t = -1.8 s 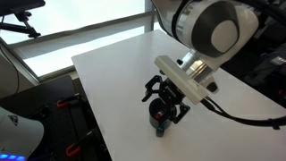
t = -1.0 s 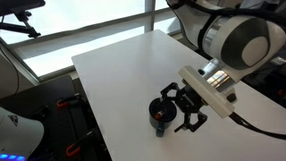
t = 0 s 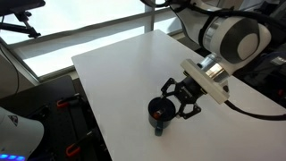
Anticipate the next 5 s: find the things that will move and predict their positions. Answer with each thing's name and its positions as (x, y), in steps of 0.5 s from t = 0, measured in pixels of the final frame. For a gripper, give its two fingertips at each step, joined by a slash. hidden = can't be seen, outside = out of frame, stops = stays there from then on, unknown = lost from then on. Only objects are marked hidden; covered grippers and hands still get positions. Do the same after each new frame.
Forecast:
gripper: (170, 119)/(158, 104) (168, 117)/(159, 105) (167, 117)/(159, 106) (167, 117)/(158, 105) (163, 114)/(158, 108) (162, 115)/(155, 106) (160, 115)/(154, 106) (158, 115)/(153, 108) (157, 113)/(154, 110) (158, 113)/(155, 109) (166, 106)/(163, 102)

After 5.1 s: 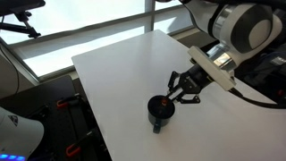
gripper: (167, 104)/(164, 100) (175, 93)/(172, 89) (177, 88)/(173, 83) (178, 98)/(165, 83) (177, 105)/(163, 86) (175, 112)/(161, 92) (173, 116)/(160, 96) (168, 115)/(160, 102) (164, 111)/(162, 108) (168, 115)/(160, 102) (173, 116)/(160, 96)

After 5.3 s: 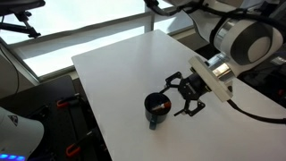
gripper: (174, 115)/(161, 95) (175, 113)/(164, 97) (170, 111)/(165, 103) (169, 110)/(167, 107) (173, 114)/(166, 103) (178, 115)/(165, 96) (175, 114)/(163, 95) (168, 113)/(159, 92) (164, 111)/(158, 96) (163, 110)/(158, 98) (166, 112)/(159, 94)

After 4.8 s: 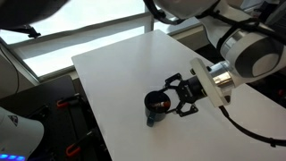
marker with red cap: (160, 105) (160, 105) (158, 105) (156, 104) stops
gripper: (166, 113)/(159, 94) (165, 112)/(159, 95) (167, 112)/(160, 95) (165, 110)/(160, 99) (163, 107)/(162, 104) (166, 111)/(161, 99) (168, 112)/(160, 93) (175, 110)/(164, 91) (189, 89)/(171, 73) (174, 83)/(151, 70) (173, 85)/(150, 71)

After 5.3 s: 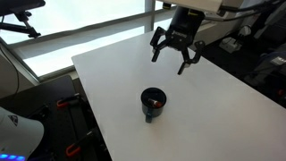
gripper: (178, 74)/(155, 63) (173, 63)/(150, 54) (170, 72)/(147, 62) (172, 76)/(149, 66) (172, 84)/(152, 74) (167, 90)/(148, 78) (167, 90)/(148, 78) (166, 92)/(146, 80) (157, 100)/(139, 88) (156, 106)/(139, 94) (157, 107)/(140, 95)

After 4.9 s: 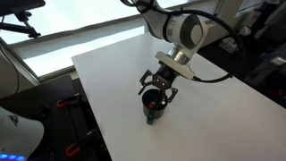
dark teal mug: (155, 105) (155, 105) (155, 106) (155, 106) (155, 106) (156, 106) (159, 107) (159, 107) (160, 107) (162, 106) (161, 105)
marker with red cap: (153, 103) (154, 104) (155, 104) (155, 104) (155, 104) (155, 103) (155, 102) (155, 101) (156, 101) (158, 100) (159, 98)
gripper: (156, 107)/(140, 95) (157, 107)/(140, 95) (161, 103)/(143, 92) (161, 101)/(144, 90) (156, 101)/(146, 95) (156, 104)/(143, 95) (151, 104)/(145, 100) (151, 104)/(145, 100) (151, 104)/(146, 100) (155, 102)/(149, 99) (155, 98)/(150, 95)

